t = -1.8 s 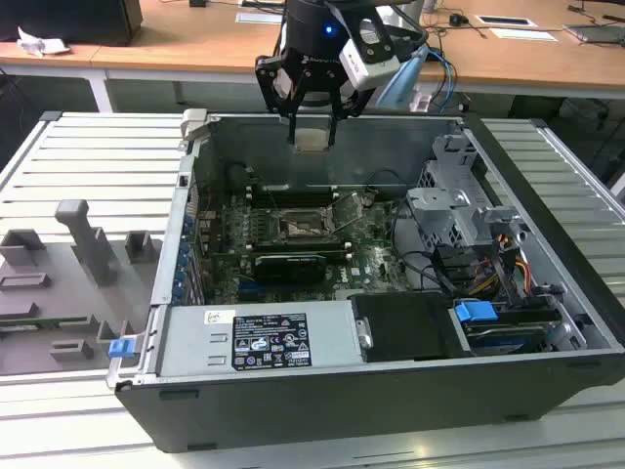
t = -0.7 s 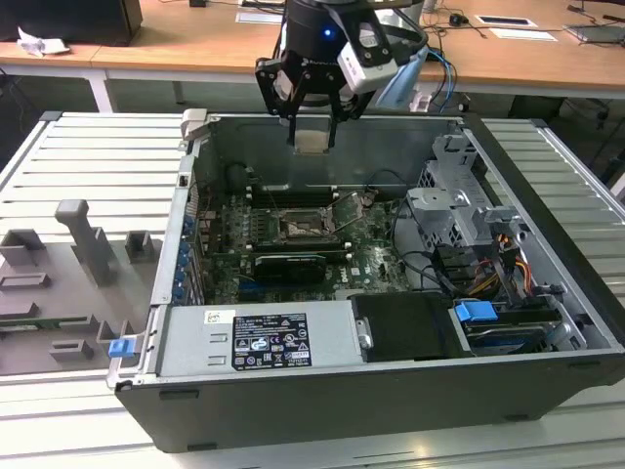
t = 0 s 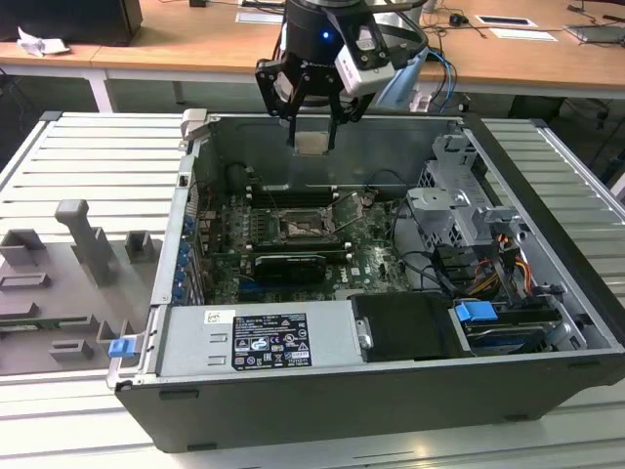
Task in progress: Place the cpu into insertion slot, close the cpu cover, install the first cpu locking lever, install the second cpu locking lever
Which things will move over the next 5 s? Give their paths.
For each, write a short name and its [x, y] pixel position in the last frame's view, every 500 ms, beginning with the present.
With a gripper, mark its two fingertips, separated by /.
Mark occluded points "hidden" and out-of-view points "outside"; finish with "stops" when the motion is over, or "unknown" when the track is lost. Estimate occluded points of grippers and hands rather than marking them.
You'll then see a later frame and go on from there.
gripper: [328, 151]/[295, 149] [328, 152]/[295, 149] [328, 154]/[295, 151] [328, 154]/[295, 151] [328, 156]/[296, 151] [329, 156]/[296, 151] [329, 158]/[297, 152] [330, 160]/[298, 152] [330, 162]/[298, 154] stops

